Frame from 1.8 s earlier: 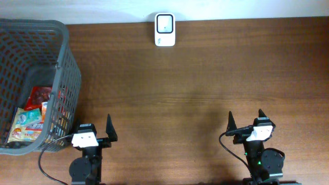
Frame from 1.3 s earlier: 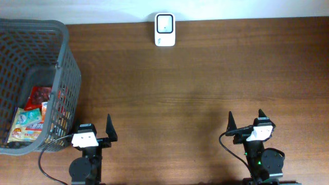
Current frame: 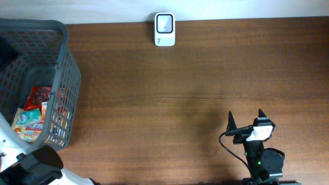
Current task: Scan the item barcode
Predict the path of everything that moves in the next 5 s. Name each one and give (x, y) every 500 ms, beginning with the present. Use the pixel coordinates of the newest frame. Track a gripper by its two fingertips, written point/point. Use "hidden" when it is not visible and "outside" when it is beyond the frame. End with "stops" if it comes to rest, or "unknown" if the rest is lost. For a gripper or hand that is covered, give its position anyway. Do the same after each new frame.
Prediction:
orange tissue pack: (46, 111) (46, 111) (31, 79) hidden hidden (198, 82) stops
teal tissue pack: (30, 117) hidden (30, 117) (30, 117) hidden hidden (31, 116) (33, 117) (29, 52) (117, 63) (183, 84)
robot's left gripper: outside/(21, 49) (39, 121)/(56, 111) (52, 112)/(52, 112) (117, 28)/(117, 28) (199, 82)/(199, 82) (73, 17)/(103, 17) (12, 102)/(27, 79) (32, 130)/(38, 115) (14, 75)/(16, 72) (160, 56)/(163, 56) (172, 72)/(189, 77)

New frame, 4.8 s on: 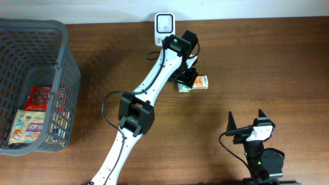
red Hacks candy bag: (43, 99) (43, 99) (43, 99) (43, 99) (76, 30) (160, 86) (169, 86) stops
yellow snack bag: (35, 126) (35, 126) (35, 126) (35, 126) (35, 126) (35, 126) (35, 126) (35, 126) (35, 126) (35, 124) (34, 110)
robot's left gripper: (178, 83)/(193, 88) (67, 20)/(91, 15) (20, 106)/(34, 83) (50, 102)/(50, 102) (76, 30)/(77, 30) (155, 84)/(162, 85) (138, 46)/(160, 47) outside/(18, 55) (35, 136)/(48, 117) (31, 133)/(45, 113) (50, 137)/(50, 137)

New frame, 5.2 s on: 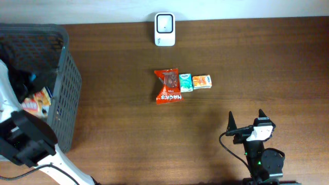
orange tissue pack: (202, 82) (203, 82) (204, 82) (204, 82) (204, 82) (204, 82) (204, 82) (204, 82) (204, 82) (194, 76) (184, 59)
yellow snack bag: (34, 105) (89, 93) (145, 81) stops
robot's left gripper: (38, 106)/(38, 106) (89, 39)/(89, 39) (143, 74)/(163, 81) (71, 42)/(84, 39) (8, 65)/(28, 41) (118, 68)/(146, 66) stops
robot's right gripper: (231, 112)/(259, 110) (231, 112)/(259, 110) (231, 112)/(259, 110) (231, 112)/(259, 110) (231, 112)/(259, 110) (231, 112)/(259, 110) (216, 118)/(232, 110) (208, 69)/(223, 76) (206, 81)/(213, 91) (206, 84)/(206, 84) (182, 74)/(182, 74)

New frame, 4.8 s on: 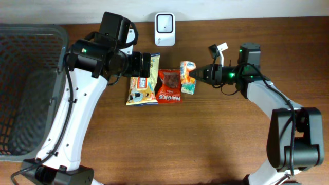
orange tissue pack: (188, 72) (178, 40) (170, 14) hidden (306, 99) (311, 108) (313, 112) stops
teal tissue pack: (189, 84) (189, 84) (189, 84) (189, 84) (189, 84) (189, 84) (189, 84) (193, 86) (198, 89) (207, 84) (210, 96)
robot's right gripper: (190, 74)/(190, 74) (196, 22)/(196, 22) (167, 27)/(167, 27) (228, 14)/(229, 14) (306, 82)/(320, 103) (221, 75)/(240, 83) (190, 79)/(196, 81) (202, 89)/(209, 90) (190, 91)/(198, 89) (209, 82)/(209, 82) (208, 94)/(220, 98)

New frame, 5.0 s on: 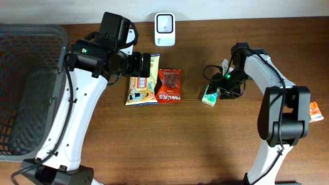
teal tissue pack: (210, 96) (192, 103) (187, 53) (186, 18) (180, 17) (187, 24) (247, 60) (306, 96) stops
red Hacks candy bag: (169, 86) (169, 86) (169, 86) (169, 86) (169, 86) (169, 86) (169, 86) (169, 86) (183, 88) (197, 90) (203, 94)
robot's right gripper: (208, 94)/(220, 98) (197, 98)/(197, 98) (196, 81)/(196, 81) (176, 25)/(176, 25) (175, 22)/(175, 22) (194, 13)/(194, 13) (303, 89)/(312, 94) (217, 69)/(235, 72) (163, 76)/(172, 78) (203, 84)/(203, 84) (195, 81)/(216, 82)

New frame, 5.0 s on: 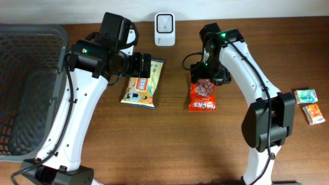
red Hacks candy bag: (203, 94) (203, 94) (197, 80) (178, 54) (180, 19) (233, 44) (295, 77) stops
yellow snack bag: (143, 83) (143, 83) (143, 83) (143, 83) (143, 83) (143, 83) (143, 83) (143, 83) (159, 84) (185, 83) (180, 82)
robot's right gripper: (195, 81)/(216, 82) (190, 96)/(207, 91) (196, 80)/(196, 80) (180, 69)/(181, 69) (172, 27)/(173, 27) (266, 45)/(267, 45) (275, 61)/(297, 72) (153, 79)/(166, 86) (159, 96)/(159, 96) (189, 78)/(208, 80) (193, 86)/(193, 86)

